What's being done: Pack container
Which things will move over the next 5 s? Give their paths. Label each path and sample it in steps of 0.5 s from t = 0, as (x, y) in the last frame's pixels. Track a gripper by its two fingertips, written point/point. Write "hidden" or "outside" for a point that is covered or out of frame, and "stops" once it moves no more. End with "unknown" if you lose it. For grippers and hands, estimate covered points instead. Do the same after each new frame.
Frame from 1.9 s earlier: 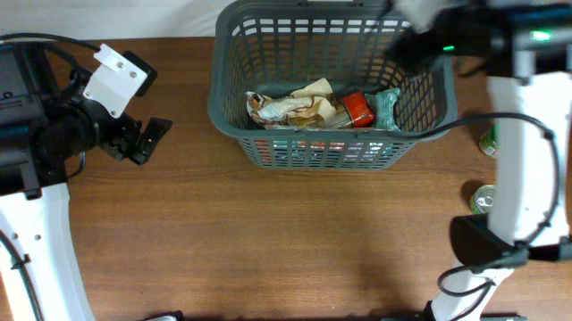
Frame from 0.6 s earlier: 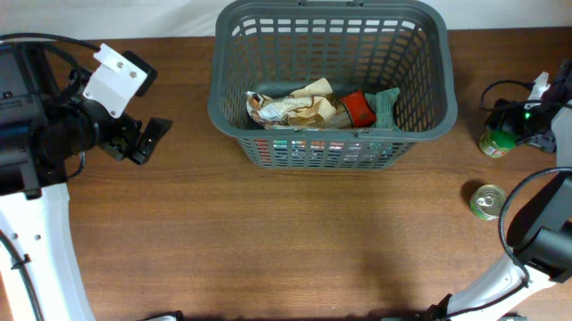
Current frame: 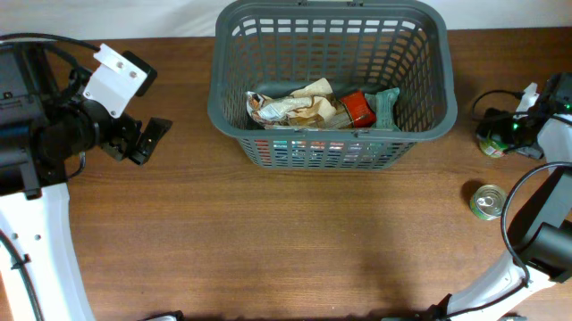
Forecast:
green-lidded jar: (497, 143) (497, 143) (497, 143) (494, 141) hidden hidden hidden hidden (373, 70) (366, 85) (363, 84)
robot's right gripper: (479, 130)/(518, 143) (476, 130)/(515, 144) (478, 131)/(511, 142) (484, 131)/(507, 140) (484, 132)/(507, 139) (488, 126)/(510, 135) outside (367, 26)/(396, 23) (358, 58)/(384, 56) (359, 46)/(405, 44) (536, 48)/outside

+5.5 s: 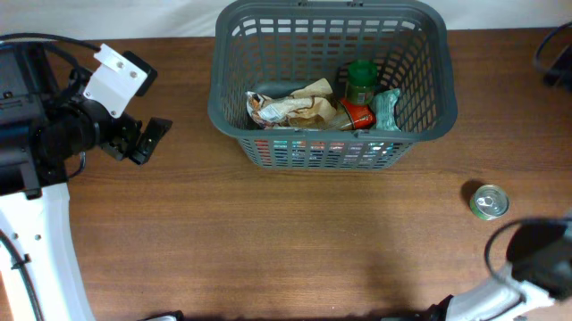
small tin can with green label: (489, 202) (489, 202) (489, 202) (489, 202) (489, 202) (488, 202) (486, 201) (484, 200) (483, 200) (494, 157) (515, 92)
robot's right gripper: (545, 78)/outside (474, 169)/(514, 193) (479, 186)/(517, 214) (476, 185)/(512, 213) (470, 188)/(505, 215) (470, 185)/(504, 212) (474, 186)/(500, 206) (475, 187)/(498, 205) (474, 187)/(496, 204) (491, 153)/(514, 170) (467, 9)/(502, 19)

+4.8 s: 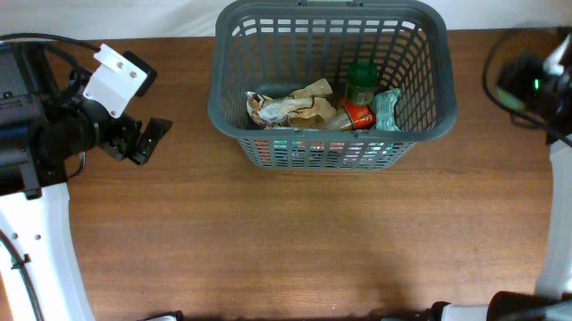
small tin can with green label: (515, 92) hidden hidden hidden (363, 124) stops
robot's right gripper: (506, 56)/(536, 72) (390, 23)/(422, 27) (358, 55)/(392, 59) (365, 62)/(412, 67) (416, 101)/(477, 109) (421, 225)/(473, 226) (418, 229)/(471, 224) (383, 217)/(429, 206) (379, 216)/(422, 206) stops

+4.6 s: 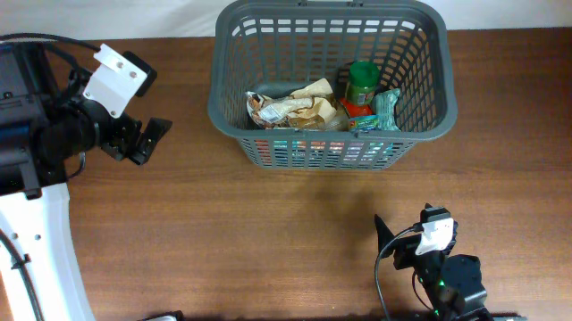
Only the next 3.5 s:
robot's left gripper: (121, 90)/(169, 124) (121, 92)/(173, 123) (130, 182)/(188, 190) (150, 215)/(197, 211) (156, 211)/(201, 209) stops

